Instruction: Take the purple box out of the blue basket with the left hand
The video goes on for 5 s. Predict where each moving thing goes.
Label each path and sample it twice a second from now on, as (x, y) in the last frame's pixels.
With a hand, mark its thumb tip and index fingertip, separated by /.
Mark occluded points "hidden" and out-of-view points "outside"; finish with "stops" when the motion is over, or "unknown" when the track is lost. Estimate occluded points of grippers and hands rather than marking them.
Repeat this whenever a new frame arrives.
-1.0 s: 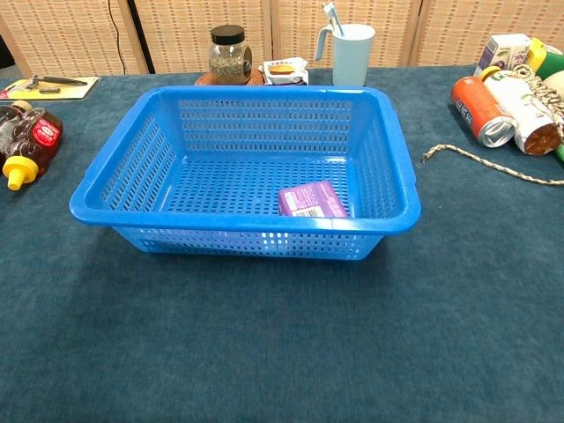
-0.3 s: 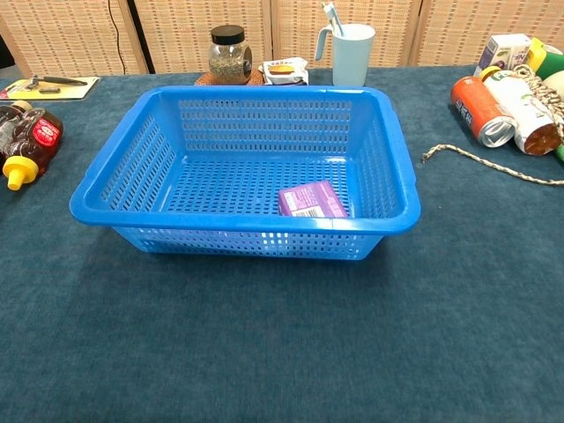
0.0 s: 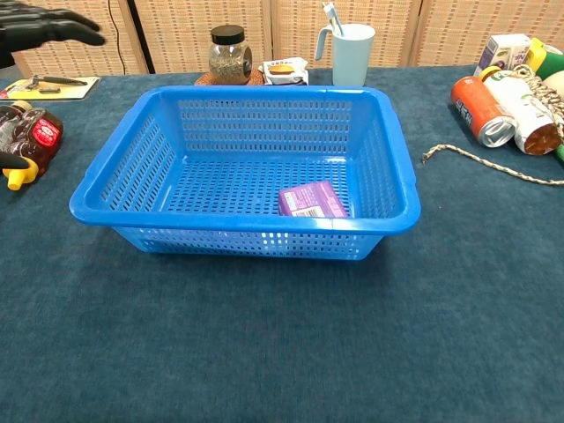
purple box: (313, 212) (313, 212) (313, 212) (314, 212) (318, 212) (315, 206) (307, 181) (289, 112) (159, 19) (81, 74) (101, 132)
left robot hand: (28, 164)/(104, 41) (168, 184)/(270, 102) (240, 209)/(341, 150) (261, 221)/(357, 175) (275, 233)/(363, 191) (280, 228)/(341, 193) (279, 194)/(334, 162) (261, 125)/(313, 83) (132, 33)/(182, 5) (61, 88)/(95, 51) (85, 144)/(117, 106)

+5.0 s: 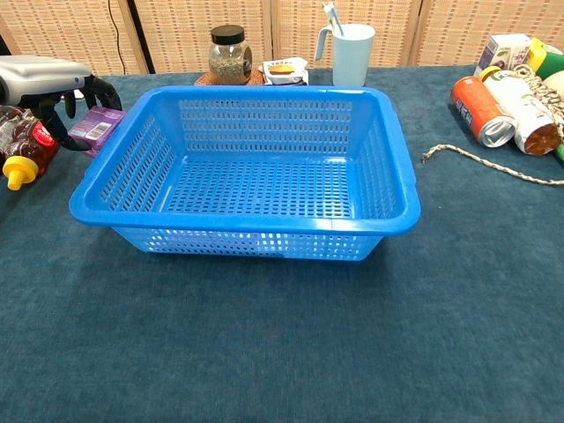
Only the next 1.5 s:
purple box: (103, 136) (111, 153) stops
left robot hand: (87, 147)/(119, 110) (71, 159)/(119, 87) (19, 126)/(56, 32) outside

